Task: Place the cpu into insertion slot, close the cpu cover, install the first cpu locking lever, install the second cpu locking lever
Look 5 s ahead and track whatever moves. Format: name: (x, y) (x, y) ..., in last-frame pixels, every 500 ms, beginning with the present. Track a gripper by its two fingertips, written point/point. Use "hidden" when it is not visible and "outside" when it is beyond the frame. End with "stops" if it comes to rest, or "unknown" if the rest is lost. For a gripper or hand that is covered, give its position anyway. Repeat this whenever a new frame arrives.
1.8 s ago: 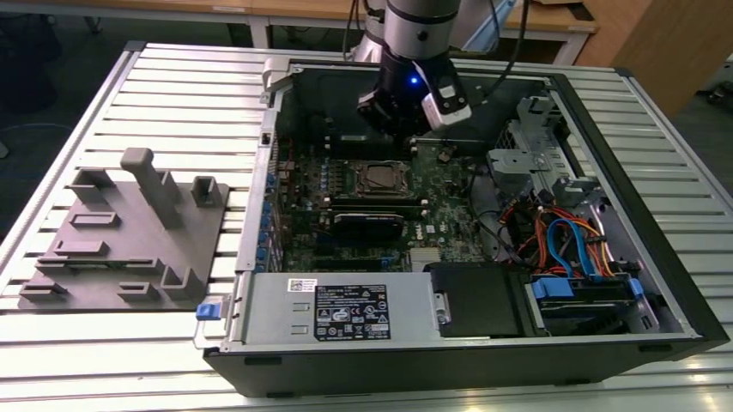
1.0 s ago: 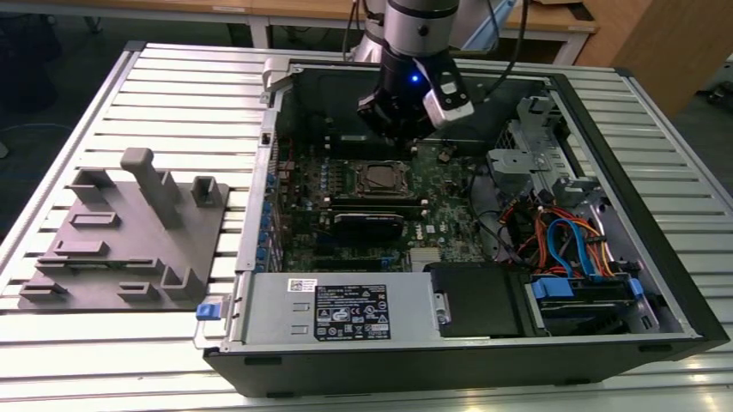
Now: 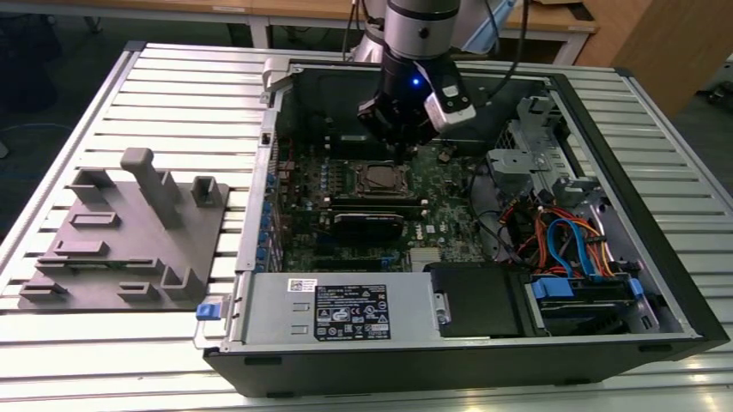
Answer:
gripper: (396, 169)/(396, 169) (397, 174)/(396, 174) (397, 177)/(397, 177) (397, 177)/(397, 177) (397, 178)/(397, 178) (397, 178)/(397, 178) (397, 178)/(397, 178) (397, 177)/(397, 177) (397, 180)/(396, 180) (389, 182)/(389, 182) (386, 182)/(386, 182)

